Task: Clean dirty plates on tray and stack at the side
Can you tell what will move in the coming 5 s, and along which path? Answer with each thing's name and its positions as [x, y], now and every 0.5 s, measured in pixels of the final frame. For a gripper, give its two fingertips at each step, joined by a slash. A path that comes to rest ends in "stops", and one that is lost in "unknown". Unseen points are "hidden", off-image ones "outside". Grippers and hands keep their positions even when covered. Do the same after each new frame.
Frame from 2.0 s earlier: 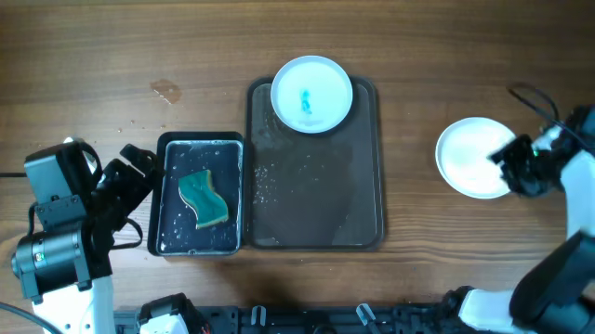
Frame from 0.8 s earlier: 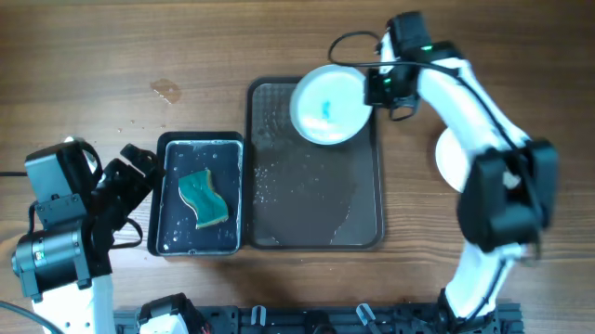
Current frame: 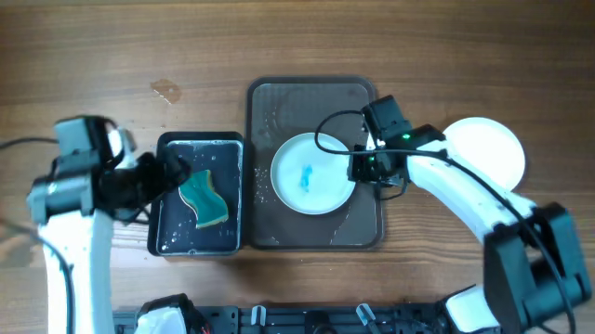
green and yellow sponge: [203, 199] [203, 199] [205, 203] [207, 204] [216, 189] [264, 163] [305, 169] [301, 177] [327, 172] [300, 173] [251, 178]
robot's left gripper: [149, 196]/[188, 168] [210, 206]/[222, 199] [206, 206]/[218, 199] [204, 199]/[206, 197] [199, 174]/[199, 174] [262, 145]/[262, 145] [327, 170]/[327, 170] [287, 165]/[287, 165] [337, 169]/[337, 169] [283, 171]/[283, 171] [229, 161]/[229, 161]
robot's right gripper: [349, 172]/[366, 174] [356, 146]/[375, 145] [356, 148]/[376, 147] [361, 151]/[381, 152] [345, 162]/[362, 160] [352, 167]/[352, 167] [352, 168]/[353, 168] [352, 170]/[352, 170] [354, 171]/[354, 171] [351, 172]/[351, 172] [348, 173]/[354, 173]

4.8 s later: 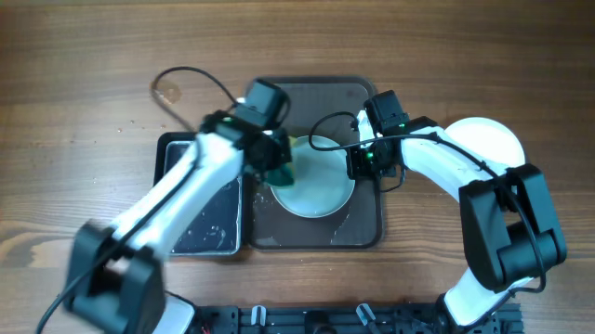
white plate with blue smear: [312, 176] [311, 176] [313, 161] [215, 160] [206, 137] [212, 136] [212, 135] [213, 133] [232, 134] [327, 142] [422, 151]
green and yellow sponge: [281, 165] [207, 199] [205, 205] [205, 205] [205, 205] hidden hidden hidden hidden hidden hidden
robot's left gripper: [278, 158]/[278, 158] [200, 191]/[203, 189] [164, 173]/[188, 154] [118, 183]/[152, 144] stops
robot's right gripper: [350, 172]/[352, 172] [348, 170]/[351, 170] [353, 151]/[353, 151] [254, 138]/[254, 138] [244, 119]/[244, 119] [239, 124]/[240, 124] [241, 120]/[241, 120] [236, 119]/[236, 118] [257, 111]/[257, 111] [431, 64]/[431, 64] [519, 180]/[520, 181]

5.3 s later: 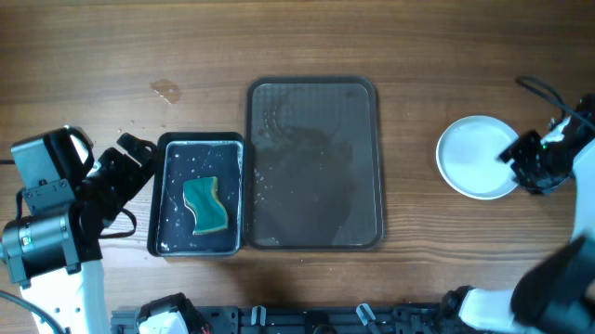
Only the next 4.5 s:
robot's left gripper: [120, 186]/[154, 148] [120, 186]/[154, 148] [120, 186]/[154, 148] [120, 186]/[154, 148] [120, 186]/[154, 147] [120, 186]/[154, 147] [120, 186]/[154, 147] [124, 185]/[159, 148] [141, 171]/[184, 153] [149, 175]/[191, 165]
robot's right gripper: [496, 159]/[512, 177] [379, 183]/[418, 159] [391, 175]/[438, 140] [396, 195]/[447, 165] [385, 192]/[432, 166] stops

